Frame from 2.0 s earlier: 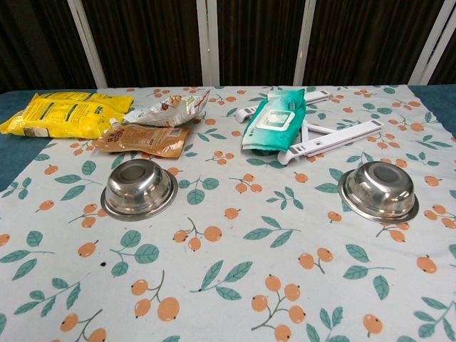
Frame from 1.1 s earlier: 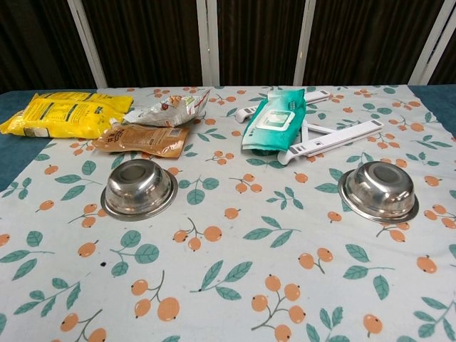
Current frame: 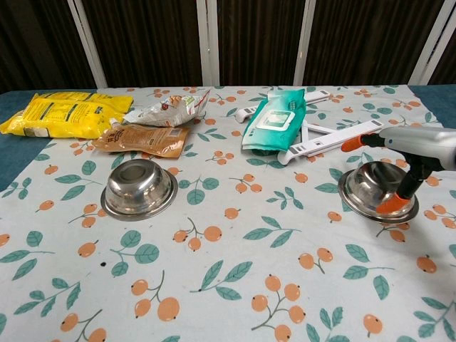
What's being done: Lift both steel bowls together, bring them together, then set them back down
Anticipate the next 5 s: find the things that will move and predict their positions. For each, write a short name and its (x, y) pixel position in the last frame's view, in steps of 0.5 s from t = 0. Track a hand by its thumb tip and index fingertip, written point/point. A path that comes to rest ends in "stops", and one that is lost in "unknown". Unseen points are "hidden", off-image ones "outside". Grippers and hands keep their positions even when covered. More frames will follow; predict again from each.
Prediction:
steel bowl: (139, 190) (139, 190) (139, 190) (139, 190) (139, 190) (139, 190) (140, 192) (142, 198) (139, 196) (131, 160) (115, 49)
steel bowl: (378, 192) (378, 194) (378, 198) (391, 168) (419, 142) (432, 134) (446, 129) (455, 121) (455, 118) (449, 104) (416, 61)
left robot hand: outside outside outside outside (13, 158)/(41, 100) (74, 186)/(107, 130) (113, 210)/(146, 155) (145, 218)/(173, 167) (149, 214)/(170, 175) (141, 171)/(155, 137) (119, 25)/(106, 16)
right robot hand: (378, 209)/(343, 148) (380, 218)/(346, 161) (378, 222)/(349, 175) (390, 193)/(361, 144) (418, 168)/(389, 116) (433, 159)/(404, 107) (447, 153)/(421, 103) (455, 146)/(437, 98) (455, 142)/(442, 95) (448, 126)/(436, 81) (408, 73)/(398, 28)

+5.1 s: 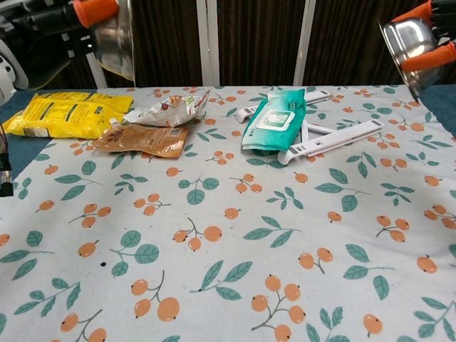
steel bowl: (113, 34) (155, 38) (201, 41) (236, 55) (247, 60) (248, 58) (241, 57) (207, 61) (113, 132) (100, 182) (125, 192)
steel bowl: (412, 55) (356, 22) (321, 39) (290, 55) (285, 60) (290, 59) (309, 55) (347, 52) (388, 105) (372, 169) (371, 180)
left robot hand: (116, 6)/(100, 0) (160, 22)/(150, 0) (208, 21)/(196, 0) (244, 44)/(233, 2) (261, 49)/(246, 9) (265, 47)/(249, 3) (260, 52)/(251, 4) (226, 64)/(229, 12) (136, 139)/(140, 101) (124, 185)/(128, 153) (147, 187)/(155, 143)
right robot hand: (403, 66)/(393, 21) (367, 4)/(372, 1) (322, 16)/(329, 8) (286, 35)/(298, 25) (276, 40)/(289, 30) (283, 39)/(294, 29) (303, 40)/(313, 19) (347, 49)/(347, 9) (392, 132)/(355, 77) (383, 195)/(340, 145) (387, 198)/(341, 145)

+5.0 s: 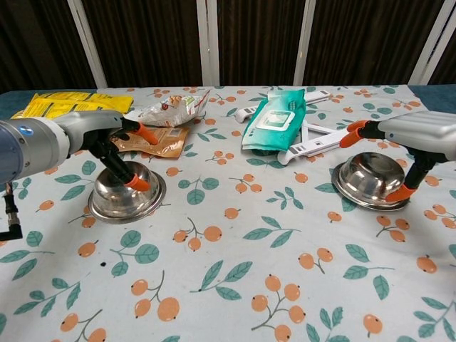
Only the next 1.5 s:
left robot hand: (148, 187)/(157, 143) (153, 168)/(161, 118) outside outside
right robot hand: (388, 198)/(341, 145) (383, 187)/(344, 125) outside outside

